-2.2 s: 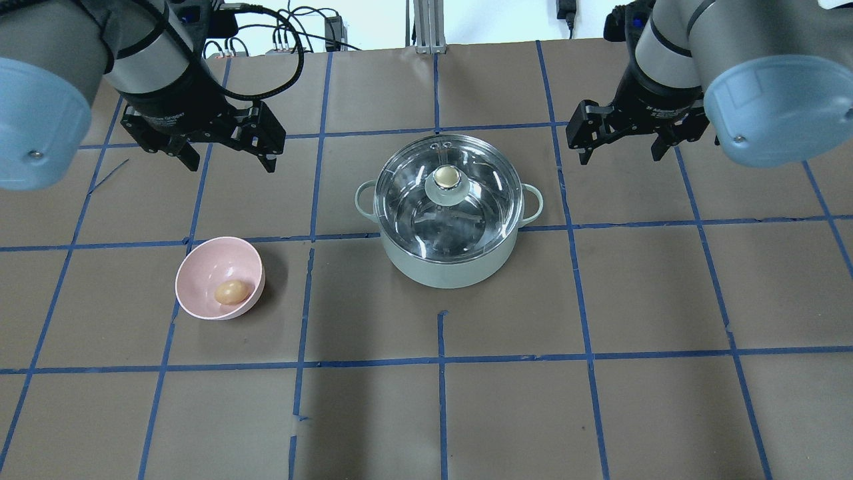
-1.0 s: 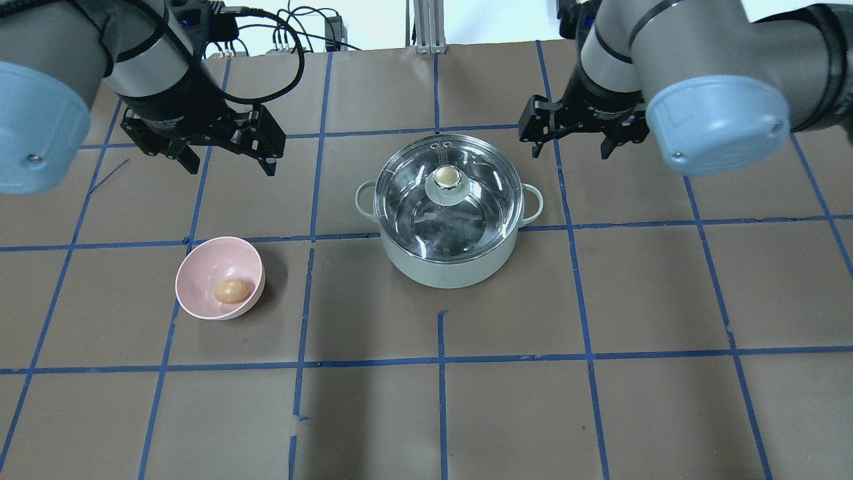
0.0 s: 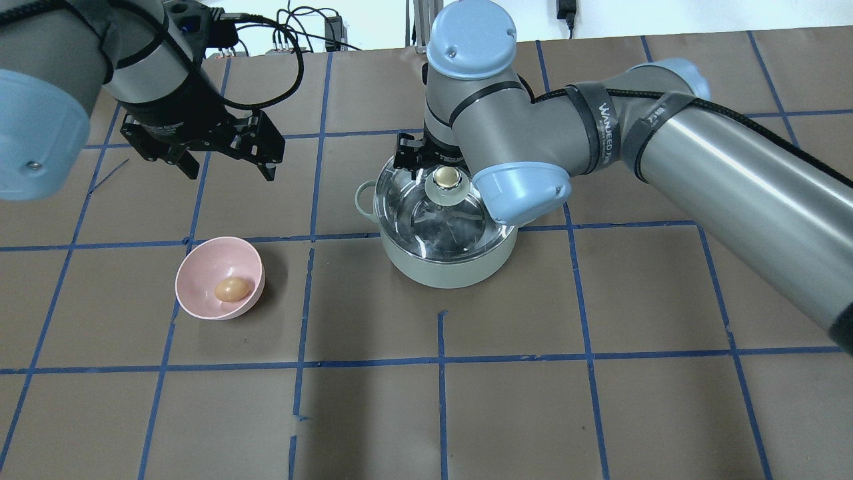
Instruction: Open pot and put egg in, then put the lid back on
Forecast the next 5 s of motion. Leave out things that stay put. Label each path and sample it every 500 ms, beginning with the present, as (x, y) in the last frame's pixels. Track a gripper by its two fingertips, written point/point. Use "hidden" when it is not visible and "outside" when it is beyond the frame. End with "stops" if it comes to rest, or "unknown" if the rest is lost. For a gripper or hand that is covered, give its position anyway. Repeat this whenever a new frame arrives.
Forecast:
glass pot lid: (448, 197) (448, 197) (448, 197) (478, 184) (522, 164) (584, 151) (626, 148) (645, 149) (638, 149) (645, 151) (642, 163)
robot's left gripper: (200, 174)/(270, 175) (199, 174)/(269, 175) (198, 174)/(268, 175) (198, 175)/(268, 176) (198, 175)/(268, 176) (183, 181)/(253, 180) (150, 231)/(213, 229) (152, 266)/(210, 264) (179, 283)/(231, 281) (187, 285)/(236, 284) (194, 292)/(242, 290)
robot's right gripper: (418, 174)/(473, 179) (420, 176)/(472, 180) (431, 178)/(462, 181) (440, 167)/(470, 169) (505, 137)/(537, 140) (565, 124)/(600, 125) (625, 124)/(660, 122) (633, 125)/(668, 123) (626, 124)/(661, 124) (638, 124)/(672, 125) (634, 138)/(668, 139)

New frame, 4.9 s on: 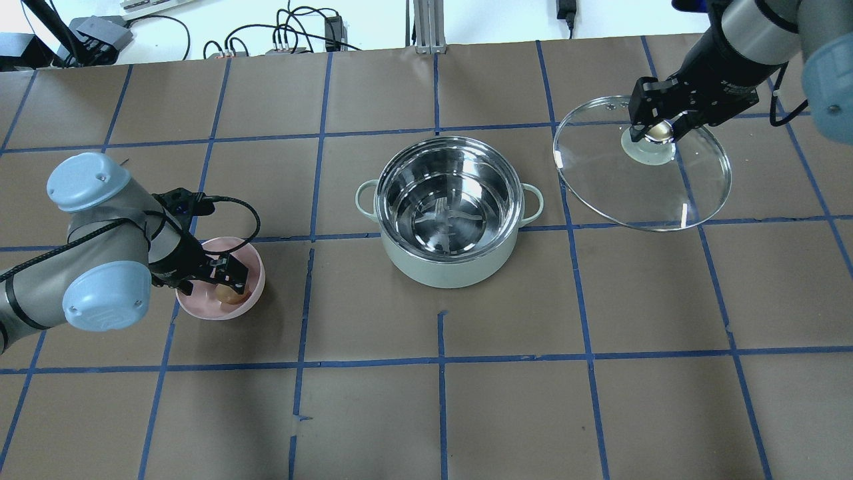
brown egg: (232, 291) (232, 291) (232, 291) (232, 291) (232, 291) (229, 291) (224, 291) (221, 288) (218, 282) (218, 257) (295, 191)
robot's left gripper: (193, 291)/(241, 290) (197, 291)/(244, 291) (198, 286)/(244, 285) (199, 282)/(245, 282) (202, 286)/(247, 286) (208, 289)/(245, 289) (213, 289)/(242, 289) (211, 285)/(240, 285) (206, 280)/(236, 280) (207, 252)/(239, 253) (277, 182)/(312, 182)

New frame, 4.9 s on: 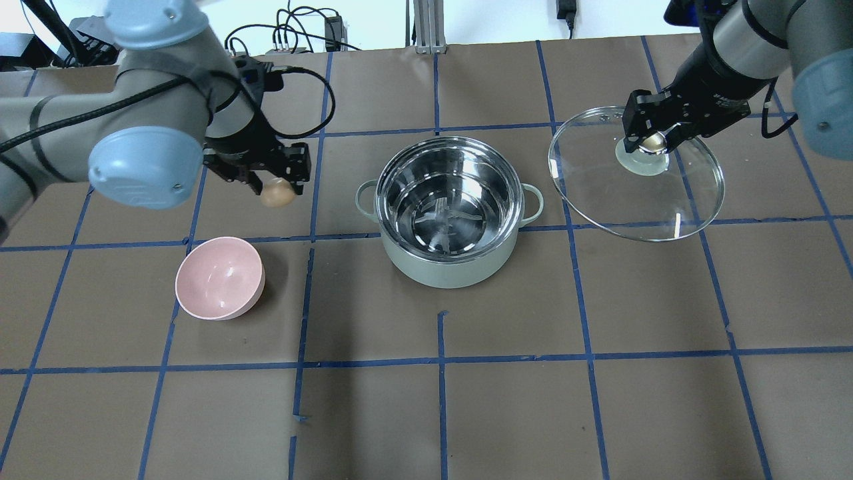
glass pot lid: (636, 173) (637, 172) (635, 173) (613, 177) (590, 180) (529, 190) (478, 193) (454, 187) stops
brown egg: (277, 193) (402, 174) (448, 186) (468, 198) (487, 210) stops
robot's left gripper: (261, 191)/(297, 191) (391, 162)/(424, 168) (435, 179)/(467, 188) (429, 178)/(477, 191) (370, 184)/(427, 199) (234, 189)/(302, 193) (204, 187)/(273, 190) stops
robot's right gripper: (629, 147)/(662, 148) (629, 146)/(663, 147) (628, 148)/(661, 149) (624, 155)/(657, 156) (586, 155)/(619, 157) (514, 166)/(547, 169) (459, 166)/(490, 170) (439, 157)/(469, 162) (433, 157)/(463, 162) (433, 159)/(464, 164) (424, 155)/(473, 163)

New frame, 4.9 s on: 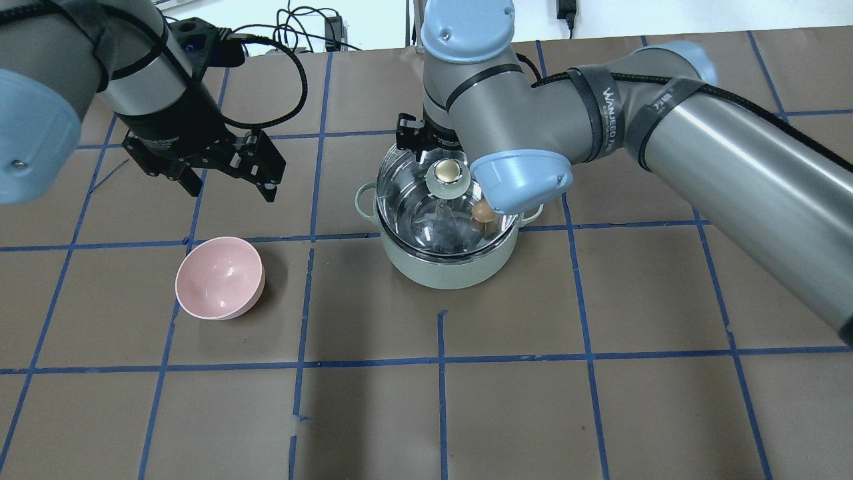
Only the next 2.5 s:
robot's right gripper: (425, 156)/(472, 163) (432, 151)/(484, 156) (471, 128)/(526, 130) (557, 122)/(622, 121) (568, 139)/(635, 138) (565, 138)/(632, 136)

